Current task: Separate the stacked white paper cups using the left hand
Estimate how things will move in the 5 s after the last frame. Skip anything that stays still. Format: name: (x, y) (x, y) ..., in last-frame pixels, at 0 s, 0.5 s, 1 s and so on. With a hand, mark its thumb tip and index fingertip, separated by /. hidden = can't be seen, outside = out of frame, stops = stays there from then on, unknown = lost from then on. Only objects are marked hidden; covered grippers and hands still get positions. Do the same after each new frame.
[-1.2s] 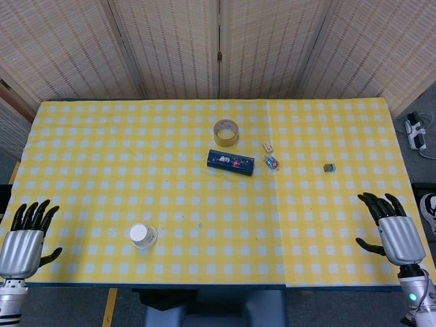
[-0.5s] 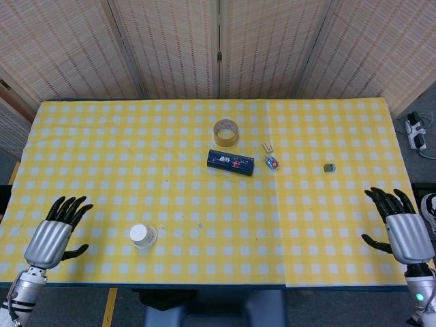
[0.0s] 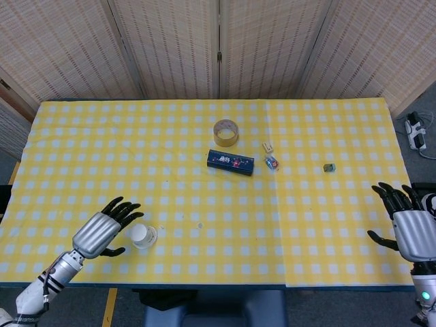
white paper cup: (142, 236) (142, 236) (142, 236) (142, 236) (143, 235) (144, 233) (139, 223) (125, 214) (113, 219) (114, 231) (119, 233)
left robot hand: (125, 249)/(143, 214) (140, 248)/(159, 221) (141, 247)/(157, 224) (138, 244)/(153, 224) (138, 242)/(150, 225) (136, 239)/(147, 224) (131, 232)/(141, 215) (118, 224)/(128, 206) (107, 228)/(116, 211) (109, 239)/(118, 222) (112, 238)/(123, 214)

